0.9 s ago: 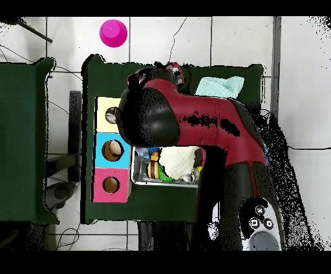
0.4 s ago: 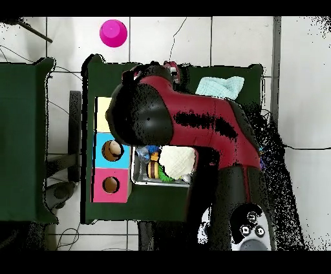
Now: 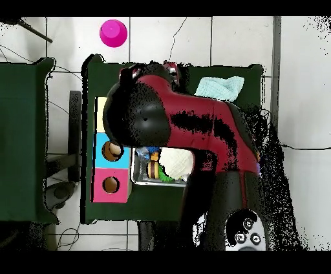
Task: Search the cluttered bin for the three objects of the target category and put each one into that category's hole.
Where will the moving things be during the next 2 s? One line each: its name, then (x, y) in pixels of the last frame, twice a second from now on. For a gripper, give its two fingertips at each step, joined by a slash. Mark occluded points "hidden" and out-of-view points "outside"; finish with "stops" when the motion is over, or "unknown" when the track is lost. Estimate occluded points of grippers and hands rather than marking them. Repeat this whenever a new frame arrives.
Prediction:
gripper: (150, 63)/(166, 60) (163, 68)/(178, 65) (173, 81)/(187, 80) (192, 97)/(205, 96) (190, 115)/(202, 114)

